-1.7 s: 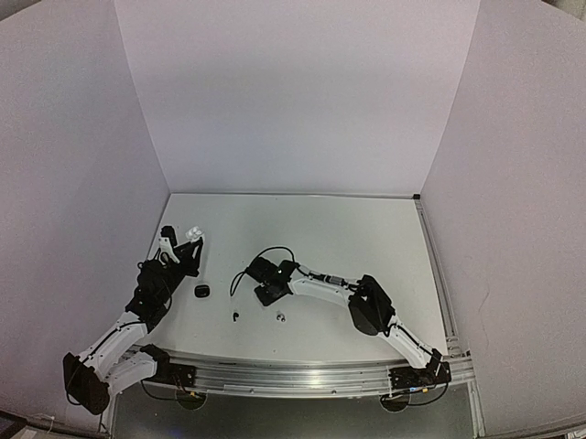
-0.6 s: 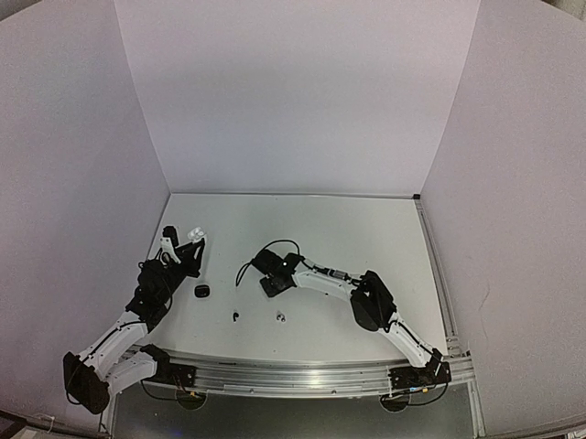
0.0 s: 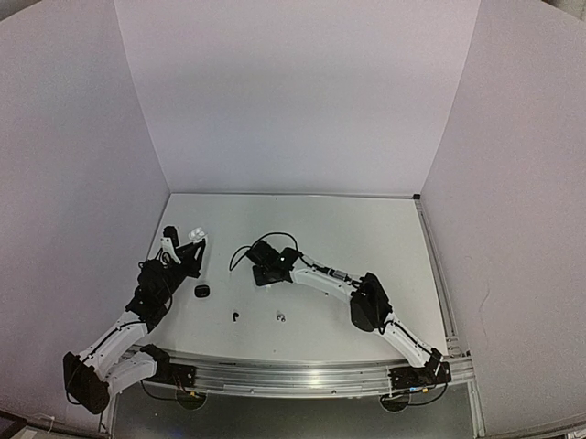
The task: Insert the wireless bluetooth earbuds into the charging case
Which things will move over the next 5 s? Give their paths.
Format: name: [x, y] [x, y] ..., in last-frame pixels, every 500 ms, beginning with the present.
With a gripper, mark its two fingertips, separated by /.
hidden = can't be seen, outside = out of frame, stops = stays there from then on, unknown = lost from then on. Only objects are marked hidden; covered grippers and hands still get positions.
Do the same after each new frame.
white charging case: [197, 236] [197, 236] [197, 236] [197, 236] [200, 236] [210, 238] [219, 239] [218, 237] stops
left gripper: [199, 240]/[205, 239] [199, 240]/[205, 239] [199, 240]/[205, 239] [199, 240]/[205, 238] [201, 240]/[208, 239] [210, 242]/[217, 243] [217, 244]/[225, 247] [216, 241]/[224, 245] stops
right gripper: [261, 282]/[273, 281] [262, 285]/[273, 283] [263, 287]/[272, 286] [266, 288]/[271, 287] [265, 280]/[268, 279] [259, 251]/[262, 250] [252, 226]/[256, 225] [225, 225]/[229, 224] [210, 227]/[213, 225] stops

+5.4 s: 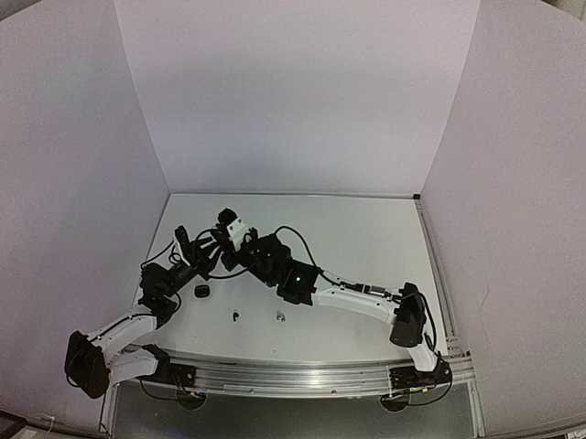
white charging case: [214, 233] [214, 232] [214, 232] [220, 238] [237, 258] [245, 267] [244, 263] [242, 259] [242, 253] stops
left gripper: [212, 238]/[220, 242] [212, 238]/[220, 242] [212, 238]/[220, 242] [217, 243]/[225, 247] [233, 259]/[239, 266] [240, 266]/[246, 275] [239, 262]/[246, 271] [238, 258]/[246, 266] [236, 252]/[245, 258] stops
right gripper: [211, 231]/[213, 230] [211, 233]/[214, 231] [208, 237]/[211, 235] [212, 238]/[214, 236] [236, 232]/[238, 230] [240, 244]/[242, 242] [240, 254]/[242, 252] [245, 261]/[247, 258] [247, 259]/[250, 254] [240, 261]/[244, 253] [239, 256]/[244, 251]

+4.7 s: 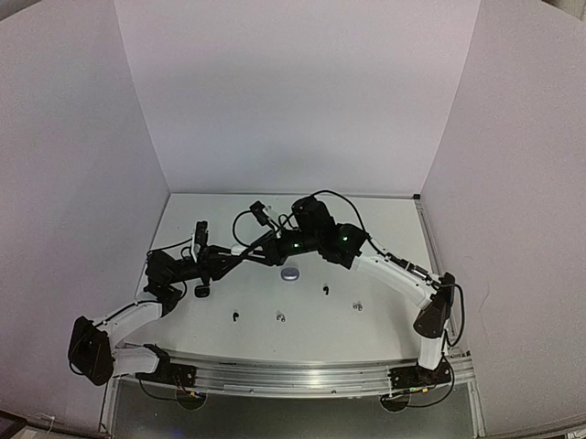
white charging case: [242, 252] [241, 252] [265, 250] [302, 250] [347, 253] [348, 260] [352, 260] stops
right gripper: [240, 256]/[244, 252] [239, 255]/[244, 251] [263, 253]/[267, 249] [300, 252]/[305, 249] [344, 253]/[350, 250] [346, 260]/[352, 256] [350, 259]/[356, 261] [350, 255]/[360, 261] [351, 254]/[362, 262] [341, 247]/[358, 251] [320, 247]/[343, 247]

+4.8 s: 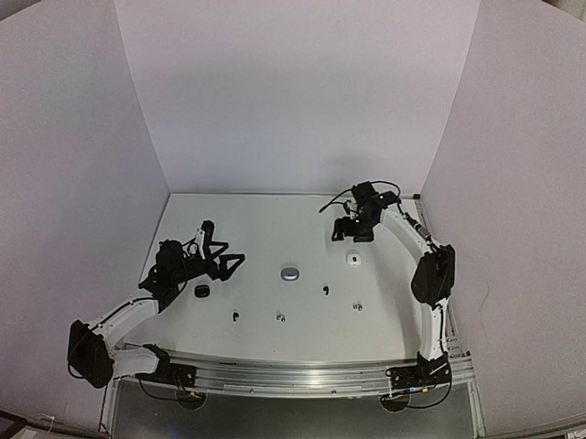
purple charging case: [289, 273] [289, 273] [289, 273] [289, 273] [287, 270] hidden [239, 203] [234, 204] [232, 205] stops
left gripper: [229, 244]/[244, 256] [224, 249]/[241, 259] [221, 253]/[239, 261] [221, 253]/[239, 261] [223, 252]/[239, 259] [226, 230]/[240, 243] [225, 208]/[238, 226] [223, 206]/[234, 221] [223, 205]/[231, 218] [223, 206]/[229, 216] [222, 207]/[228, 215]
right gripper: [332, 240]/[354, 241] [301, 258]/[325, 257] [277, 273]/[301, 272] [278, 276]/[298, 276] [274, 262]/[291, 261] [250, 213]/[262, 208] [232, 208]/[246, 199] [228, 210]/[241, 201] stops

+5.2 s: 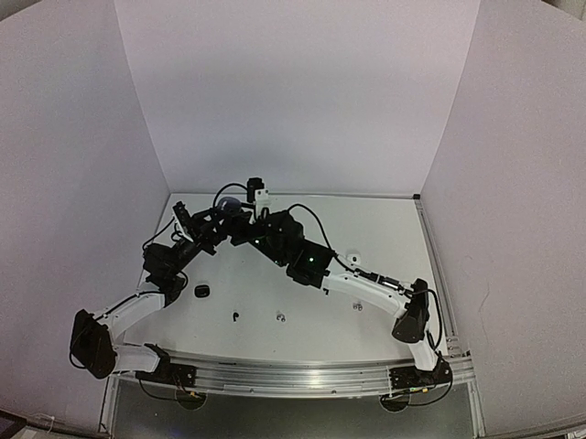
purple charging case: [229, 206] [233, 213] [238, 225] [238, 228] [238, 227] [239, 227] [242, 234] [247, 248] [249, 257] stops
left gripper: [221, 208]/[227, 215] [225, 214]/[232, 222] [230, 223]/[236, 231] [231, 225]/[237, 233] [231, 225]/[237, 233] [232, 225]/[238, 233] [237, 227]/[242, 238] [243, 239]/[244, 257] [244, 252]/[244, 274] [243, 256]/[245, 276] [243, 257]/[246, 273]
right gripper: [223, 212]/[237, 203] [231, 225]/[249, 208] [243, 236]/[251, 220] [242, 239]/[248, 227] [239, 238]/[246, 227] [238, 237]/[246, 227] [240, 243]/[247, 233] [245, 256]/[251, 247] [247, 265]/[253, 257] stops

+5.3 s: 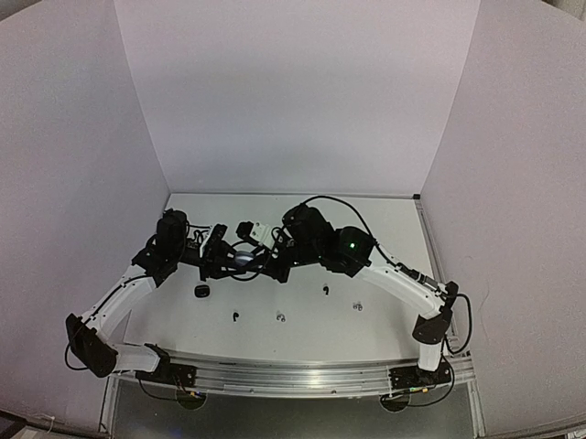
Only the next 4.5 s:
right gripper: [244, 268]/[249, 260] [245, 269]/[251, 261] [246, 270]/[253, 260] [248, 272]/[257, 254] [248, 269]/[258, 247] [247, 265]/[259, 240] [247, 262]/[258, 238] [249, 247]/[260, 227] [264, 222]/[281, 211] [349, 274]/[368, 273]

